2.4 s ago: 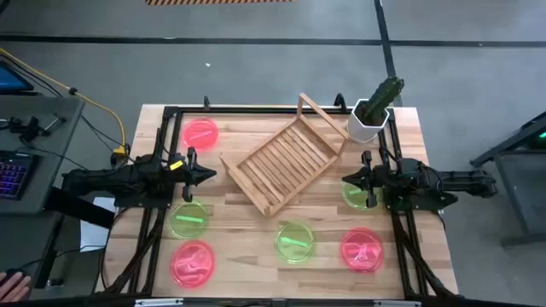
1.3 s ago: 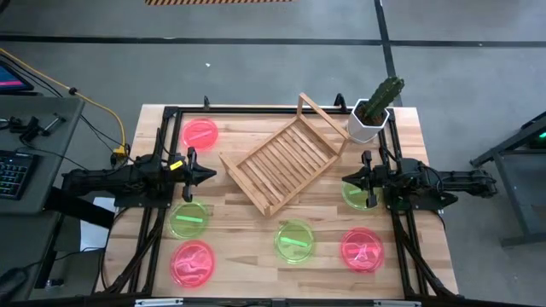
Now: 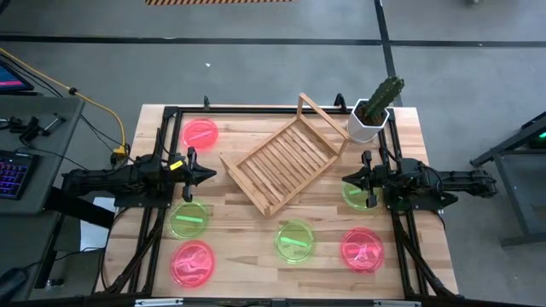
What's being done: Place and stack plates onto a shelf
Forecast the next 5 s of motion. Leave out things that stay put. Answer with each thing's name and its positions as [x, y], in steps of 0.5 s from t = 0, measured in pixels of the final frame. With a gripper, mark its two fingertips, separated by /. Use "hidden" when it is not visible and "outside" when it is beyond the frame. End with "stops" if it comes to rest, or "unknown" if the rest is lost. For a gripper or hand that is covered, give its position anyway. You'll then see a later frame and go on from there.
pink plastic plate: [362, 250] [362, 250] [362, 250] [362, 250] [362, 250] [362, 250] [357, 254] [350, 262] [345, 268] stops
robot's right gripper: [342, 179]/[342, 179] [342, 179]/[342, 179] [370, 144]/[370, 144] [339, 202]/[340, 202] [377, 235]/[385, 232] [374, 239]/[382, 236] [372, 242]/[379, 239] [375, 247]/[376, 247] [365, 252]/[365, 252] [361, 252]/[364, 251] [355, 252]/[362, 249]

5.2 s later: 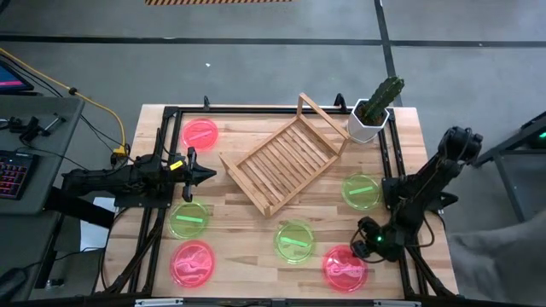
pink plastic plate: [345, 268] [337, 260] [330, 253] [320, 230] [309, 186] [300, 150] stops
robot's left gripper: [216, 173]/[216, 173] [216, 173]/[216, 173] [216, 173]/[216, 173] [216, 173]/[216, 173] [216, 173]/[216, 174] [216, 173]/[216, 173] [216, 173]/[216, 173] [216, 173]/[216, 173] [216, 173]/[216, 173] [213, 168]/[213, 168] [192, 132]/[192, 132]
robot's right gripper: [352, 255]/[359, 252] [356, 252]/[356, 252] [357, 258]/[357, 258] [328, 201]/[328, 201] [313, 164]/[313, 164] [312, 160]/[312, 160] [311, 156]/[312, 157] [313, 152]/[318, 157] [311, 191]/[316, 188] [336, 218]/[339, 211] [331, 210]/[335, 204]

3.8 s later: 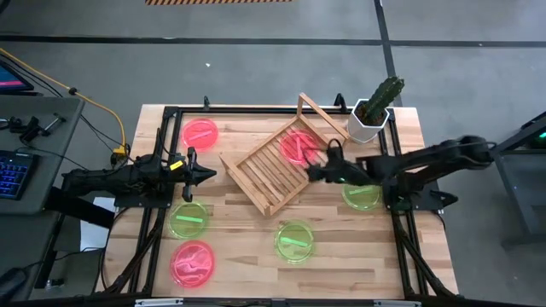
green plastic plate: [189, 219] [189, 219] [189, 219] [189, 219] [189, 219] [189, 219] [187, 220] [190, 227] [196, 222] [237, 182] [263, 161]
robot's left gripper: [216, 173]/[216, 173] [216, 173]/[216, 173] [197, 138]/[197, 138] [208, 158]/[207, 161] [201, 206]/[196, 214] [208, 217]/[200, 222] [211, 216]/[204, 220] [207, 217]/[206, 217] [205, 200]/[205, 200] [220, 168]/[220, 168] [258, 128]/[258, 128]
robot's right gripper: [306, 171]/[312, 171] [329, 215]/[332, 210] [335, 212]/[338, 207] [325, 201]/[329, 197] [322, 195]/[326, 192] [324, 199]/[328, 195] stops

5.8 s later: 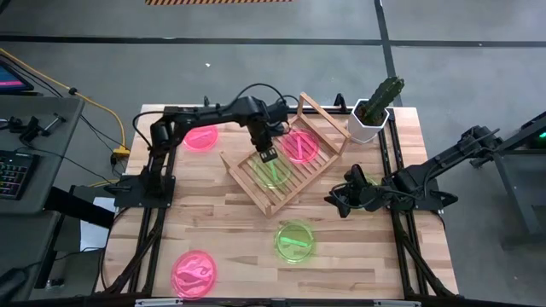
robot's left gripper: [264, 150]/[264, 150] [265, 149]/[265, 149] [268, 156]/[268, 158] [266, 142]/[268, 146] [261, 136]/[262, 140] [243, 140]/[244, 144] stops
robot's right gripper: [325, 198]/[330, 193] [325, 198]/[330, 193] [325, 197]/[330, 192] [323, 191]/[328, 188] [323, 179]/[329, 177] [345, 196]/[353, 193] [341, 202]/[349, 198] [344, 200]/[350, 197] [342, 201]/[342, 201] [319, 192]/[319, 192] [356, 206]/[356, 205]

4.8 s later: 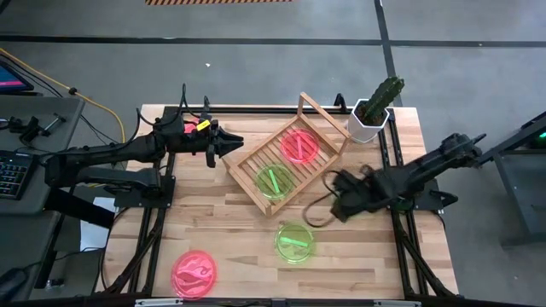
green plastic plate: hidden hidden [350, 196] [347, 195] [336, 199] [322, 201] [308, 198] [293, 181] [280, 178] [274, 179] [274, 180]
robot's right gripper: [344, 191]/[344, 191] [362, 212]/[368, 212] [364, 201]/[373, 202] [361, 196]/[367, 197] [356, 196]/[356, 196] [342, 197]/[342, 197] [329, 193]/[329, 193] [315, 176]/[315, 176] [301, 171]/[301, 171] [295, 172]/[295, 172] [293, 172]/[293, 172]

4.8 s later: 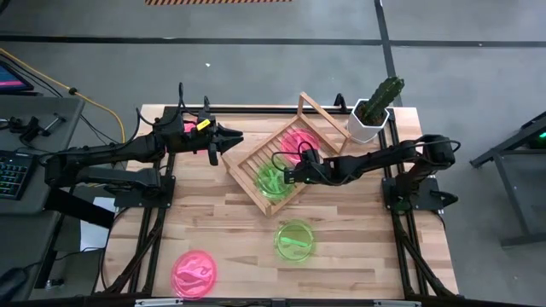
robot's left gripper: [243, 134]/[243, 138] [243, 134]/[243, 138] [243, 134]/[243, 138] [243, 134]/[243, 138] [243, 134]/[243, 138] [243, 134]/[243, 138] [243, 134]/[243, 138] [212, 114]/[217, 117] [205, 148]/[209, 150] [206, 147]/[211, 150] [204, 144]/[208, 147]
robot's right gripper: [293, 172]/[293, 172] [288, 173]/[295, 172] [304, 177]/[312, 172] [318, 184]/[325, 176] [322, 193]/[328, 188] [313, 167]/[316, 157] stops

